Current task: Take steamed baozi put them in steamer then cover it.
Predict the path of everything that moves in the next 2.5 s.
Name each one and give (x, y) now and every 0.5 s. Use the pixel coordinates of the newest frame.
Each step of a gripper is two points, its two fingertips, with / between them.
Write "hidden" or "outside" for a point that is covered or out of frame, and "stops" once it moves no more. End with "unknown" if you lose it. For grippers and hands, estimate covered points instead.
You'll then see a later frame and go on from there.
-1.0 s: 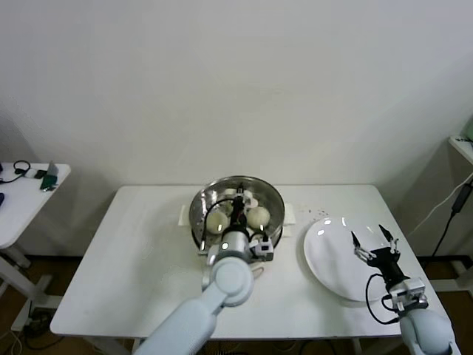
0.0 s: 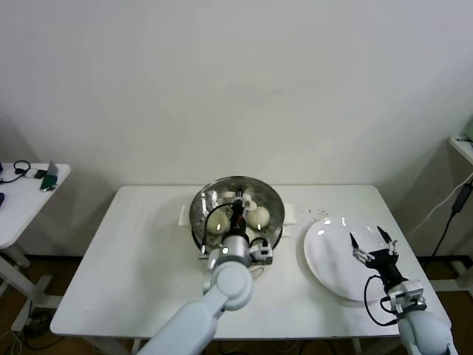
robot's left gripper: (238, 188)/(238, 191) (238, 187)/(238, 193) (230, 181)/(233, 200) (216, 185)/(223, 207) (165, 189)/(185, 209) (127, 213)/(158, 223)
robot's right gripper: (380, 229)/(352, 235) (382, 229)/(353, 235) (383, 230)/(355, 236) (382, 233)/(354, 238) (389, 237)/(359, 242) (379, 245)/(350, 250)

